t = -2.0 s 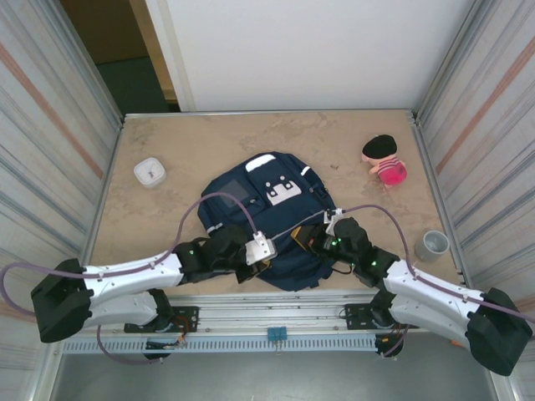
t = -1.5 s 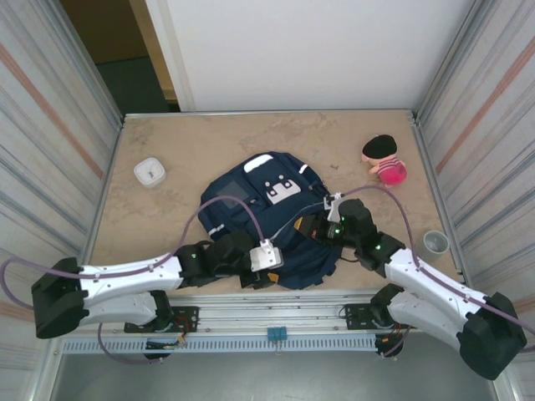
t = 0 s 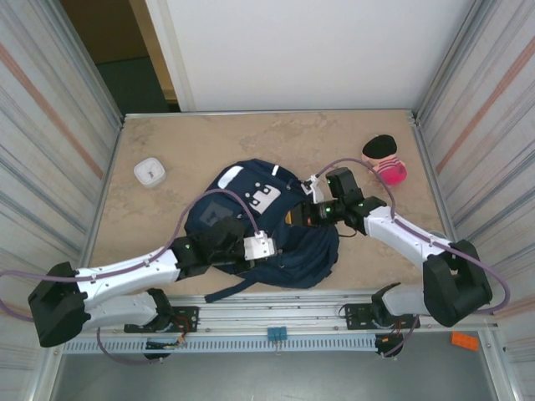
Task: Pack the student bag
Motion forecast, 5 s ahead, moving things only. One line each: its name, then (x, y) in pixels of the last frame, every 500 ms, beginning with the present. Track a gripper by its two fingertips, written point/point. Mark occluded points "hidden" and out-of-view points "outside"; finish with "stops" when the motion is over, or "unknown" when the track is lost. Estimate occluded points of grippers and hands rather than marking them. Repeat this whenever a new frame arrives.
left gripper: (273, 255)/(269, 261) (270, 250)/(264, 259) (267, 246)/(259, 256) (271, 243)/(264, 254) (274, 241)/(268, 253) (275, 240)/(269, 253) (274, 240)/(268, 253) (269, 243)/(263, 255) (266, 243)/(260, 254) (254, 239)/(249, 250) (234, 234)/(231, 243)
right gripper: (287, 216)/(288, 222) (282, 228)/(283, 238) (277, 241)/(279, 253) (280, 239)/(280, 251) (283, 236)/(283, 249) (284, 236)/(284, 251) (286, 235)/(289, 250) (286, 236)/(291, 246) (295, 229)/(300, 240) (296, 231)/(302, 244) (291, 239)/(300, 253)

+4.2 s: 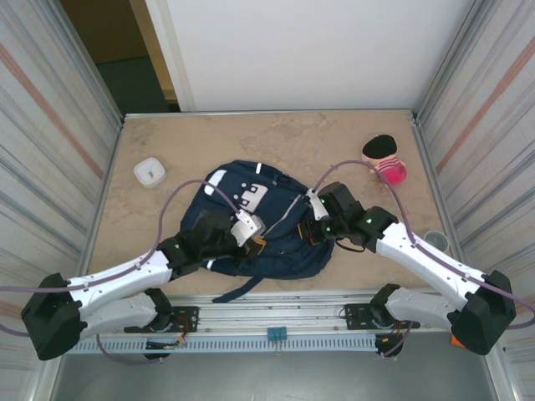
navy blue backpack: (256, 222) (255, 221) (254, 220) (256, 219) (268, 217) (267, 217) (264, 218) (253, 217) (245, 216) stops
left gripper: (265, 242)/(259, 254) (246, 237)/(242, 247) (227, 232)/(224, 240) (213, 218)/(213, 225) (224, 189)/(228, 197) (237, 228)/(237, 239) (235, 229)/(229, 245) (218, 225)/(220, 233) (223, 226)/(223, 236) (248, 232)/(243, 242) (258, 231)/(254, 241)
right gripper: (299, 226)/(303, 238) (294, 234)/(301, 248) (289, 242)/(299, 257) (280, 249)/(292, 266) (260, 251)/(270, 269) (258, 250)/(269, 268) (262, 246)/(272, 265) (273, 238)/(281, 255) (282, 236)/(287, 250) (280, 235)/(285, 248) (283, 230)/(288, 242)

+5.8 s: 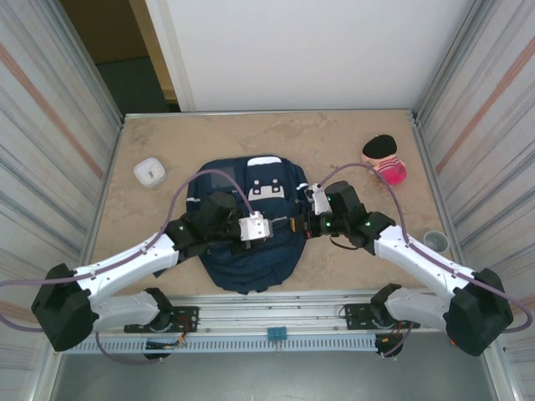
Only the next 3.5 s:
navy blue backpack: (247, 221) (248, 218) (249, 216) (249, 213) (255, 205) (261, 198) stops
left gripper: (270, 227)/(267, 236) (258, 230)/(255, 240) (245, 233)/(243, 244) (233, 236)/(232, 247) (197, 223)/(216, 230) (160, 210)/(200, 212) (145, 196)/(191, 196) (143, 182)/(186, 181)
right gripper: (292, 220)/(293, 231) (289, 222)/(290, 233) (286, 224)/(287, 235) (283, 226)/(284, 237) (308, 210)/(309, 223) (334, 195)/(334, 209) (347, 188)/(346, 202) (350, 187)/(349, 201)

